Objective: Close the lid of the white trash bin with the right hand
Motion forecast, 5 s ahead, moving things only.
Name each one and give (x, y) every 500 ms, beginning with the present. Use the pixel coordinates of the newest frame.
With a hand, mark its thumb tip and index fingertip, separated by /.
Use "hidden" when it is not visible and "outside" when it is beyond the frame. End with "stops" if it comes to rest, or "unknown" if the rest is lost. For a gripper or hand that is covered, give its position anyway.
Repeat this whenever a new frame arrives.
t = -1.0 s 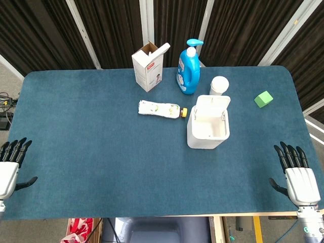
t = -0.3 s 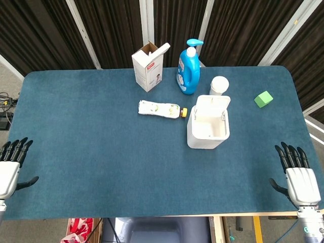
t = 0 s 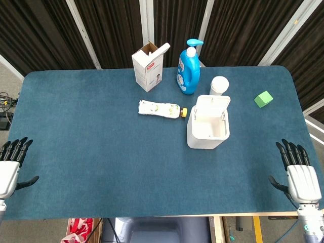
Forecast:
white trash bin lid: (212, 105) (212, 105) (212, 105) (212, 105) (212, 106) (212, 108) (210, 112) (210, 118) (210, 121) stops
right robot hand: (270, 176)/(276, 142) (265, 146)/(267, 117) (247, 119)/(246, 92) (231, 111)/(229, 86) (223, 112)/(222, 92) (220, 114)/(217, 99) (217, 122)/(210, 110) (215, 131)/(207, 120) (215, 138)/(208, 127) (216, 142)/(209, 131) (216, 141)/(208, 130)

